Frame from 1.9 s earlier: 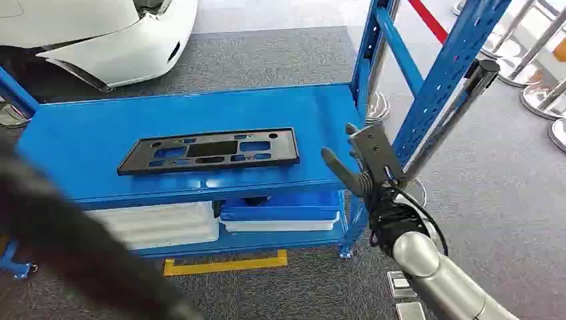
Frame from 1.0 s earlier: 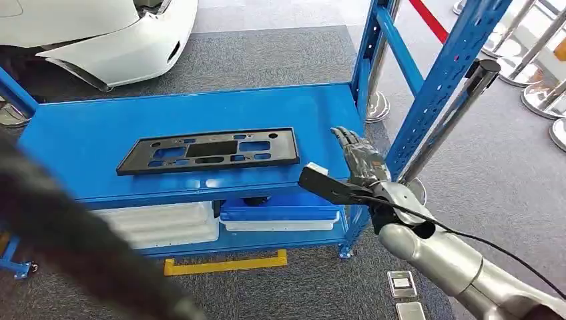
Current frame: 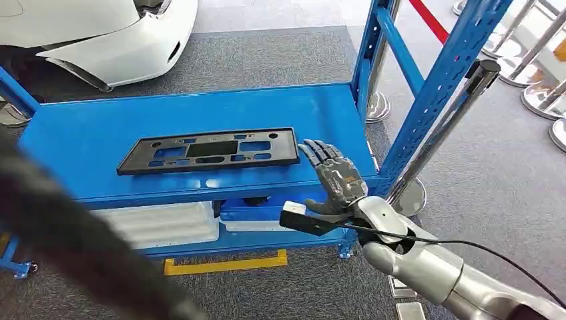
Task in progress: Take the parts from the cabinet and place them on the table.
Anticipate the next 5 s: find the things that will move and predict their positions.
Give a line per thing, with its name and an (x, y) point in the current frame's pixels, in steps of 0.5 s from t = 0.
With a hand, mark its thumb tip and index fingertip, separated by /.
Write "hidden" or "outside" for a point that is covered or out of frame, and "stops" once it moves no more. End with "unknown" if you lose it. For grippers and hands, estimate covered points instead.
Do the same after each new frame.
right robot hand: (306, 202)/(299, 145) (307, 206)/(300, 148) (310, 208)/(302, 151) (308, 206)/(300, 150) (303, 208)/(294, 153) (297, 212)/(286, 158) (285, 205)/(269, 154) (309, 192)/(297, 145) (328, 187)/(317, 141) (322, 184)/(310, 137) (295, 182)/(280, 133)

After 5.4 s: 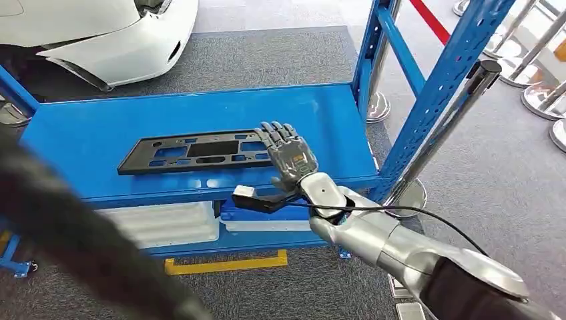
black license plate holder: (210, 150) (210, 150) (210, 150) (206, 151) (201, 153) (191, 159) (180, 172) (179, 183) (172, 183) (178, 182) (178, 182)
right robot hand: (273, 180)/(256, 130) (242, 166)/(248, 98) (245, 158)/(275, 85) (254, 159)/(288, 85) (261, 161)/(297, 88) (262, 166)/(297, 90) (255, 171)/(287, 93) (253, 167)/(286, 101) (247, 171)/(273, 111) (286, 202)/(271, 156) (279, 200)/(263, 161)

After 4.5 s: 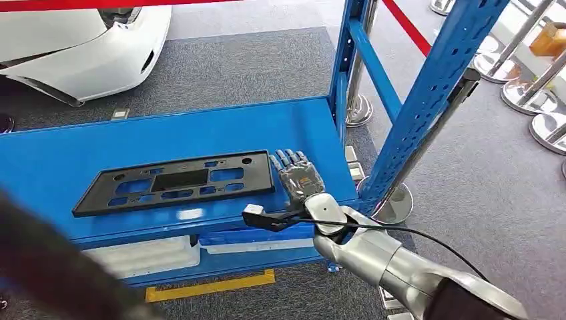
black license plate holder: (178, 182) (178, 182) (178, 182) (178, 182) (178, 182) (175, 180) (171, 178) (167, 178) (165, 178) (168, 181) (171, 183)
right robot hand: (286, 202)/(271, 156) (279, 200)/(263, 161) (278, 199)/(259, 161) (276, 196)/(258, 159) (273, 193)/(253, 155) (267, 191)/(244, 148) (261, 190)/(236, 142) (255, 191)/(235, 141) (251, 188)/(245, 135) (251, 189)/(254, 137) (256, 193)/(248, 149)

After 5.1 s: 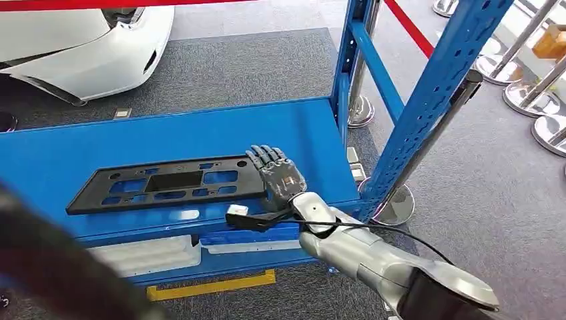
black license plate holder: (172, 184) (172, 184) (174, 182) (179, 173) (183, 161) (183, 160) (190, 157) (194, 150) (192, 142) stops
right robot hand: (257, 194)/(247, 152) (256, 197)/(245, 176) (255, 193)/(244, 179) (258, 184)/(248, 172) (259, 176)/(250, 163) (248, 170)/(236, 157) (237, 164)/(223, 150) (230, 156)/(215, 141) (227, 149)/(211, 133) stops

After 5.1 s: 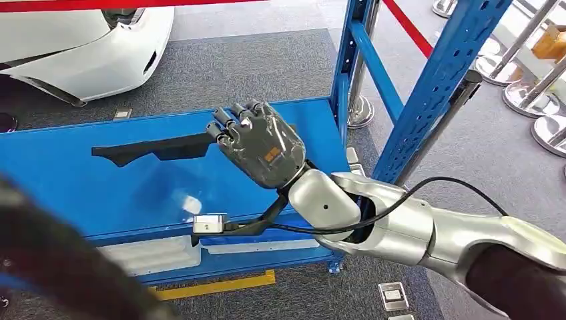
black license plate holder: (194, 144) (192, 144) (201, 145) (196, 152) (201, 150) (209, 145) (216, 140) (212, 137) (214, 135) (211, 138) (218, 139)
right robot hand: (226, 151)/(210, 135) (225, 151)/(210, 134) (226, 151)/(210, 135) (221, 156)/(205, 141) (222, 153)/(206, 138) (226, 147)/(209, 132) (229, 141)/(212, 126) (224, 139)/(207, 123) (224, 138)/(207, 121) (221, 139)/(204, 122) (227, 139)/(209, 122)

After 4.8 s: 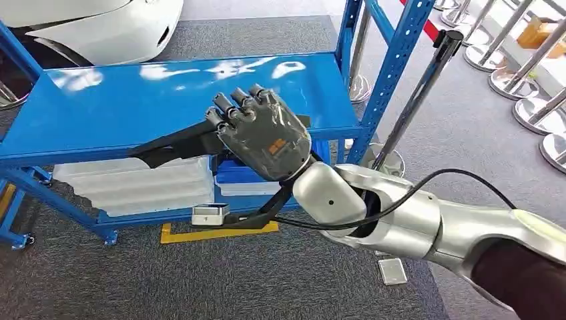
black license plate holder: (219, 138) (216, 140) (228, 138) (230, 140) (233, 141) (238, 141) (242, 141) (239, 137) (237, 139) (238, 138) (242, 142)
right robot hand: (228, 139)/(210, 122) (224, 140)/(208, 123) (238, 138)/(221, 121) (232, 137)/(215, 120) (234, 136)/(218, 119) (240, 135)/(224, 118) (246, 134)/(230, 116) (237, 130)/(220, 112) stops

